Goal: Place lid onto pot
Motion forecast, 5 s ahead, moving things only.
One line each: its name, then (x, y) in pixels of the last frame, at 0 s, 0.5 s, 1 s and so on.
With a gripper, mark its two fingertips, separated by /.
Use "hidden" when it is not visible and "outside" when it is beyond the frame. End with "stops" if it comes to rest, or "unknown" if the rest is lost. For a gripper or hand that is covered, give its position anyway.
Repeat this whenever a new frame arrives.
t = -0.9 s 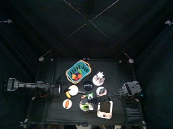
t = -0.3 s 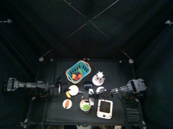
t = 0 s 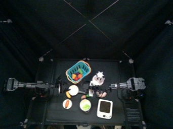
round black pot lid: (88, 86) (88, 86) (88, 86) (88, 86) (88, 86) (87, 88) (86, 94) (85, 104) stops
robot's right gripper: (85, 91)/(86, 86) (86, 89)/(87, 84) (86, 88)/(88, 83) (86, 88)/(88, 84) (86, 89)/(87, 85) (85, 91)/(86, 87) (85, 97)/(86, 93) (85, 107)/(84, 102) stops

